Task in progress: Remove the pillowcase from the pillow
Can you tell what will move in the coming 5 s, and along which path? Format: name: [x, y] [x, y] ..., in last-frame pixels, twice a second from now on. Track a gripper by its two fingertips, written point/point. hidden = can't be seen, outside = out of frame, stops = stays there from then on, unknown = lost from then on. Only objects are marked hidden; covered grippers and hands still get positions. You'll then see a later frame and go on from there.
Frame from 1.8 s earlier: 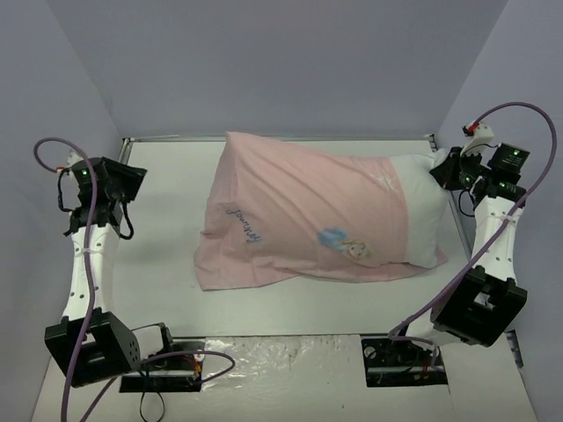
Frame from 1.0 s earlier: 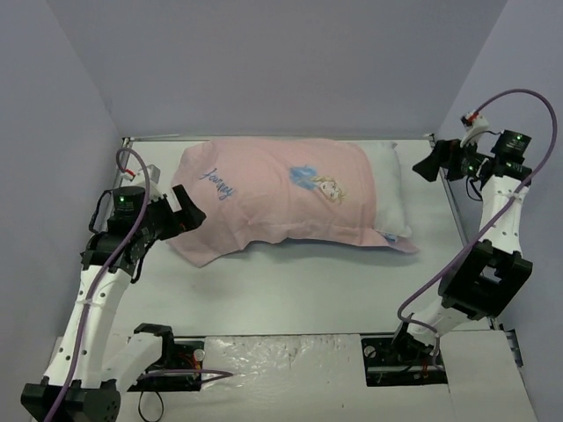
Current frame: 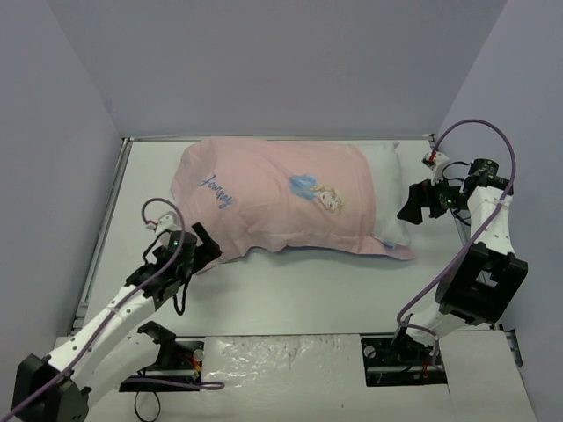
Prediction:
pink pillowcase: [273, 200] [273, 200] [273, 200] [273, 198] [274, 195] [273, 193] [278, 195] [271, 205] [264, 222] [262, 229] [260, 230]
white pillow: [304, 193] [304, 193] [304, 193] [304, 193] [304, 192] [305, 191] [321, 189] [330, 201] [329, 214] [329, 218] [327, 219]
robot's left gripper: [192, 260]/[216, 244] [162, 262]/[171, 235] [179, 249]/[188, 224] [192, 235]/[193, 232] [174, 199]/[174, 199] [172, 203]/[172, 203] [143, 189]/[143, 189] [123, 185]/[123, 185] [107, 199]/[117, 173] [172, 187]/[189, 165] [179, 184]/[194, 162]
robot's right gripper: [397, 215]/[416, 205] [396, 218]/[414, 207] [395, 219]/[413, 209] [395, 220]/[412, 210] [404, 211]/[423, 207] [376, 218]/[392, 218] [402, 193]/[402, 193] [423, 207]/[423, 207] [431, 191]/[454, 183] [396, 169]/[419, 177] [384, 179]/[387, 181]

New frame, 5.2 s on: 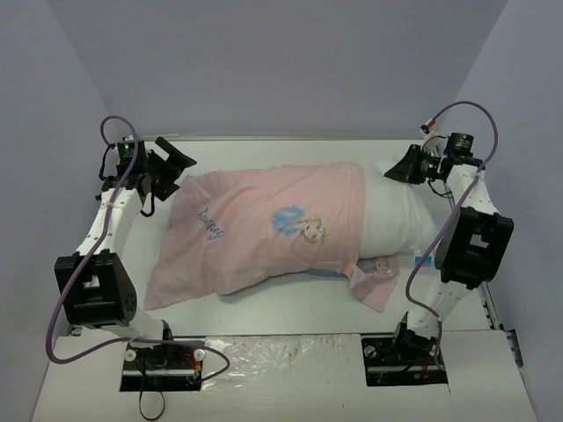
pink pillowcase: [259, 231] [261, 240] [261, 245] [256, 245] [251, 243] [247, 242] [245, 238] [252, 235] [252, 235] [253, 232] [252, 225]
white pillow: [326, 220] [333, 221] [336, 222] [334, 222] [338, 220] [339, 223] [345, 224] [350, 222] [350, 222] [348, 214] [341, 200]
robot's left gripper: [180, 185]/[195, 162] [193, 197]/[208, 175] [214, 196]/[218, 191] [182, 185]/[182, 184] [147, 176]/[147, 176] [140, 176]/[140, 176] [129, 166]/[129, 166] [143, 155]/[163, 140] [201, 233]/[229, 239] [223, 260]/[251, 272] [227, 259]/[254, 272]
robot's right gripper: [383, 176]/[383, 176] [387, 172]/[388, 172] [385, 173]/[385, 173] [381, 177]/[381, 176] [404, 180]/[404, 180] [413, 200]/[413, 200] [428, 204]/[428, 204] [410, 181]/[426, 175] [397, 238]/[406, 211] [394, 241]/[408, 216] [380, 203]/[391, 195]

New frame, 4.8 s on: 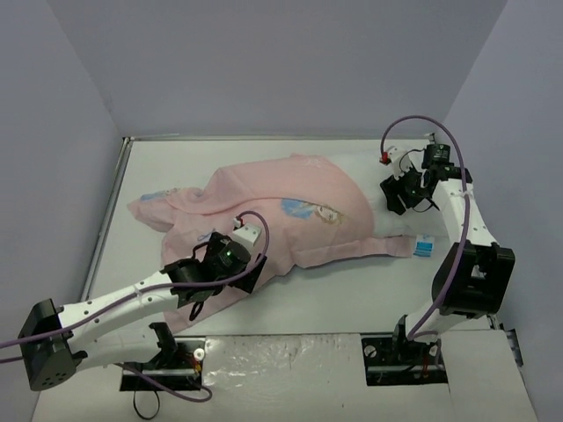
pink pillowcase: [254, 228] [247, 221] [245, 218] [242, 218] [236, 220] [232, 222] [238, 215] [245, 212] [243, 216] [239, 224] [235, 231]
white pillow: [343, 202] [338, 196] [336, 194] [311, 196] [297, 198] [295, 199] [298, 191] [321, 188] [333, 194] [337, 201] [340, 207]
robot's left gripper: [225, 259]/[253, 273] [231, 260]/[258, 273] [234, 259]/[240, 260] [225, 240]/[226, 240] [198, 239]/[199, 239] [199, 237]/[200, 237] [198, 229]/[198, 229] [164, 208]/[164, 208] [147, 209]/[147, 209] [138, 215]/[138, 215] [142, 219]/[142, 219]
robot's right gripper: [388, 208]/[399, 198] [378, 203]/[388, 196] [378, 203]/[388, 196] [382, 204]/[395, 196] [373, 213]/[389, 185] [357, 232]/[355, 200] [348, 202]/[348, 202] [384, 182]/[384, 182] [404, 193]/[404, 193] [407, 200]/[407, 200] [406, 210]/[409, 207]

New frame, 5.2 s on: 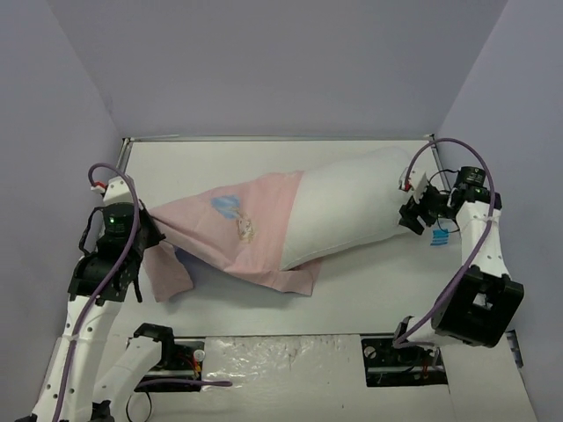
pink pillowcase: [233, 234] [235, 235] [238, 224] [227, 234] [218, 244] [225, 253] [226, 231] [228, 220] [226, 226] [234, 228] [248, 227]
white pillow: [341, 209] [343, 213] [348, 204] [354, 203] [357, 202] [354, 203] [360, 201] [370, 194] [372, 195] [380, 195] [385, 206]
robot's left gripper: [154, 223]/[154, 223] [168, 220]/[168, 220] [162, 223]/[162, 223] [139, 220]/[139, 220] [126, 219]/[126, 219] [143, 238]/[143, 238] [152, 231]/[152, 231] [138, 219]/[138, 219] [137, 217]/[137, 217] [177, 208]/[177, 208] [220, 198]/[220, 198]
robot's right gripper: [398, 221]/[407, 204] [327, 245]/[325, 213] [323, 222]/[323, 222] [356, 213]/[356, 212] [360, 212]/[360, 211] [365, 178]/[365, 178] [371, 163]/[371, 163] [384, 156]/[384, 156] [383, 156]/[383, 156] [379, 150]/[379, 150] [363, 167]/[363, 167]

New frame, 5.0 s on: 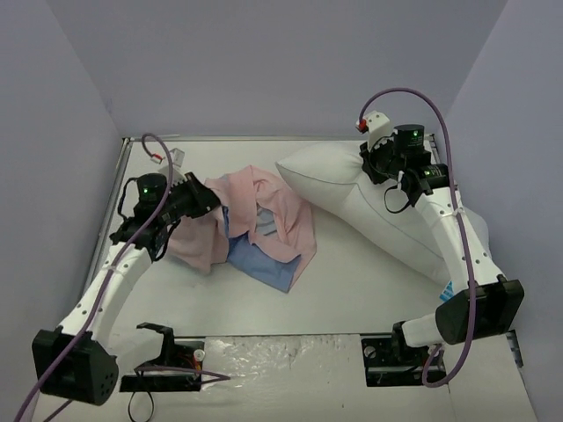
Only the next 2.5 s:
pink pillowcase: [249, 227] [265, 228] stops
white pillow: [385, 207] [384, 205] [370, 198] [354, 215] stops
robot's left gripper: [224, 197]/[224, 197] [263, 209]/[281, 206] [205, 177]/[233, 175] [183, 223]/[211, 217] [174, 235]/[202, 228] [167, 239]/[193, 231]
robot's right gripper: [363, 167]/[363, 167] [360, 166]/[360, 166] [348, 152]/[348, 152] [319, 141]/[344, 140] [402, 164]/[431, 161] [414, 174]/[446, 175]

